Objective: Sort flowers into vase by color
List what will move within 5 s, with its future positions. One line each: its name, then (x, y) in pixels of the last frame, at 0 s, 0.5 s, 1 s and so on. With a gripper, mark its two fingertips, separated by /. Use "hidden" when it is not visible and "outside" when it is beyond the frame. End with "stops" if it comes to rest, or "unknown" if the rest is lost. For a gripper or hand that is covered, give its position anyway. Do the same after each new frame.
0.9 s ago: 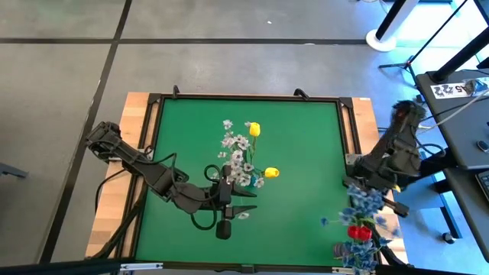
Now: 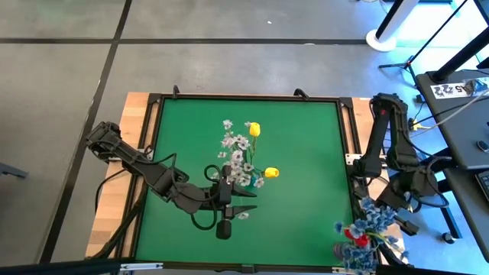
blue flower sprig: (371, 225) (372, 234) stops
robot's left gripper: (256, 197)/(256, 206) (256, 197)/(256, 206) (257, 194)/(258, 203) (260, 181)/(261, 190) (237, 151)/(238, 159) (222, 137)/(224, 144) (206, 145)/(207, 151) (205, 150)/(206, 156) (207, 146)/(208, 152) (208, 142)/(208, 148) (204, 149)/(203, 155)
robot's right gripper: (366, 234)/(365, 234) (365, 242)/(363, 240) (373, 242)/(362, 235) (383, 228)/(368, 218) (355, 196)/(348, 184) (313, 183)/(311, 176) (298, 159)/(298, 157) (323, 150)/(323, 150) (310, 164)/(310, 164) (309, 153)/(309, 153) (308, 152)/(308, 152)

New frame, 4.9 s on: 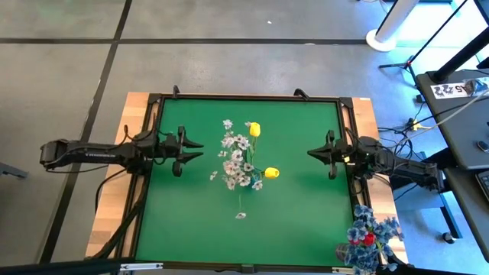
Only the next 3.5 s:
robot's left gripper: (204, 147)/(204, 154) (199, 149)/(199, 155) (193, 150)/(193, 156) (193, 156)/(192, 163) stops

